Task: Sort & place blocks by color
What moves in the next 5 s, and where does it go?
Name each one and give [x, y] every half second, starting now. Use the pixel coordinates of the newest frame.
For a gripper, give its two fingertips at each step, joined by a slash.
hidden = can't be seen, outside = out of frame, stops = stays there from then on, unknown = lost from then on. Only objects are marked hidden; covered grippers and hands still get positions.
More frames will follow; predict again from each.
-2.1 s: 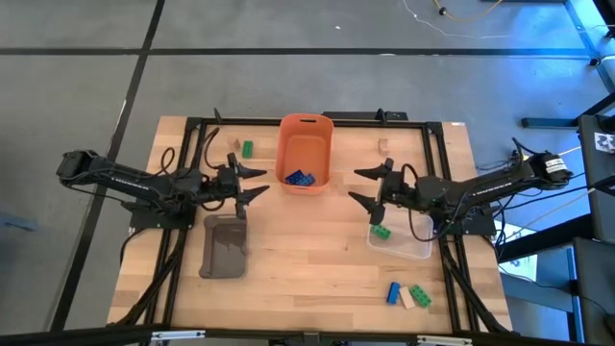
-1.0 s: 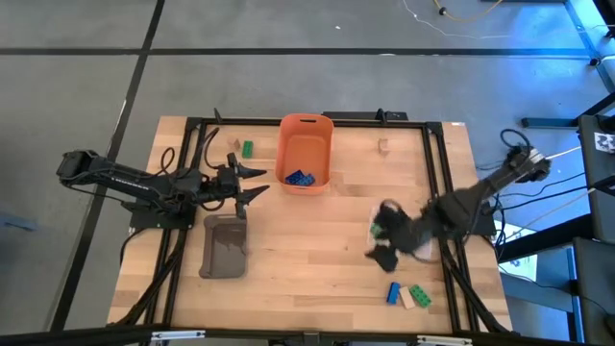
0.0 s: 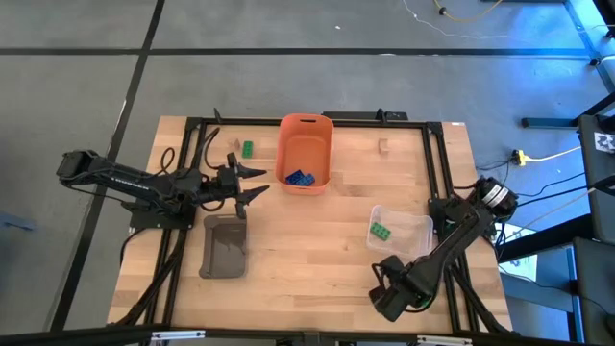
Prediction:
blue toy brick: hidden hidden hidden [372, 277] [330, 243] [321, 194] [319, 179] [318, 169] [314, 170] stops
robot's right gripper: [389, 298]/[409, 289] [383, 298]/[402, 290] [388, 294]/[396, 290] [380, 281]/[383, 277] [324, 239]/[325, 234] [320, 191]/[320, 186] [319, 175]/[320, 170] [319, 165]/[321, 161] [317, 167]/[321, 161] [317, 169]/[321, 159] [333, 203]/[330, 187]

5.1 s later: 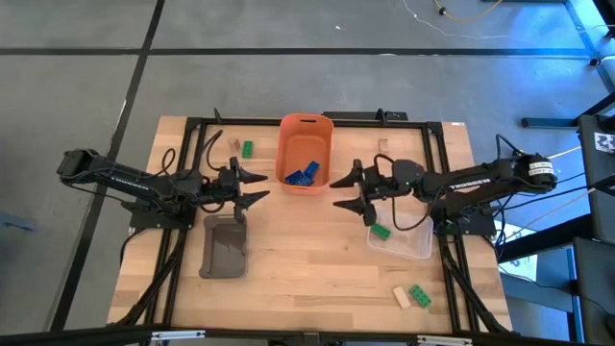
green toy brick: [247, 149] [247, 149] [247, 149] [247, 149] [247, 149] [247, 149] [249, 146] [252, 141] [258, 138] [264, 183] [268, 188]
robot's left gripper: [268, 178]/[270, 191] [254, 154]/[262, 162] [242, 154]/[251, 157] [244, 151]/[254, 154] [245, 152]/[255, 155] [245, 151]/[255, 153] [246, 153]/[253, 154] [250, 144]/[257, 146] [257, 141]/[261, 147] [263, 182]/[264, 191] [262, 185]/[263, 193]

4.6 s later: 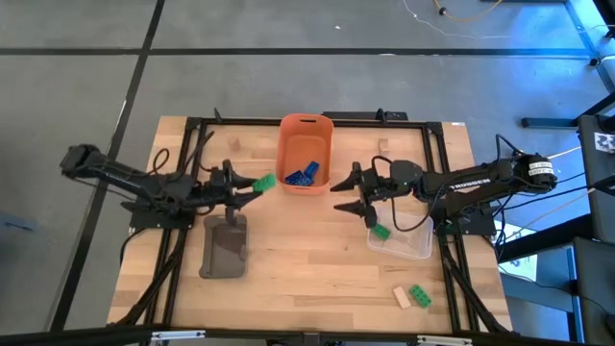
green toy brick: [263, 183] [269, 189] [281, 199] [289, 205] [291, 207] [291, 208] [292, 209] [298, 209] [308, 207] [313, 206] [315, 205]
robot's left gripper: [262, 183]/[263, 192] [262, 186]/[263, 194] [281, 201]/[281, 210] [288, 204]/[288, 213] [288, 204]/[288, 213] [288, 207]/[288, 215] [288, 207]/[288, 215] [295, 209]/[295, 217] [308, 207]/[309, 215] stops
robot's right gripper: [334, 207]/[330, 190] [333, 205]/[330, 189] [331, 210]/[328, 193] [331, 212]/[328, 194] [326, 213]/[324, 195] [321, 213]/[318, 195] stops

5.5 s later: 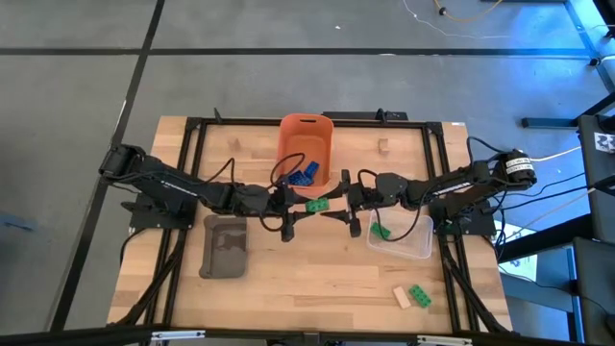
green toy brick: [317, 205] [325, 202] [333, 199] [341, 196] [340, 198] [386, 221] [412, 235] hidden [406, 240] stops
robot's left gripper: [314, 202]/[315, 211] [310, 201]/[311, 215] [273, 182]/[276, 196] [259, 181]/[260, 195] stops
robot's right gripper: [320, 214]/[318, 200] [320, 211]/[319, 202] [334, 205]/[334, 195] [344, 201]/[343, 192] [342, 203]/[343, 194] [384, 225]/[386, 217] [410, 240]/[415, 233] [407, 245]/[411, 238] stops

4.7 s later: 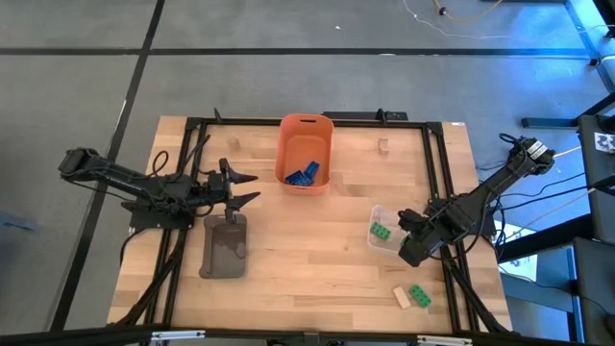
robot's right gripper: [405, 246]/[411, 237] [405, 246]/[410, 237] [405, 246]/[411, 236] [404, 248]/[413, 233] [400, 249]/[409, 234] [391, 244]/[400, 229] [379, 233]/[386, 216] [375, 233]/[382, 216] [374, 233]/[376, 224] [375, 232]/[376, 232] [378, 248]/[378, 248]

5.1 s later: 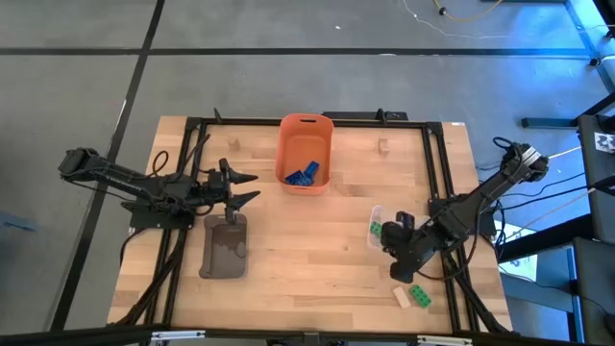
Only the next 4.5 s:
green toy brick: hidden [404, 238] [404, 238] [404, 238] [400, 238] [392, 235] [387, 234] stops
clear plastic container: [400, 232] [400, 232] [400, 232] [400, 232] [397, 231] [389, 229] [384, 226] stops
robot's right gripper: [384, 251]/[384, 251] [425, 255]/[425, 255] [448, 254]/[448, 254] [445, 247]/[445, 247] [436, 247]/[436, 247] [419, 247]/[419, 247] [421, 255]/[421, 255] [427, 277]/[427, 277] [431, 290]/[434, 287] [417, 314]/[428, 304]

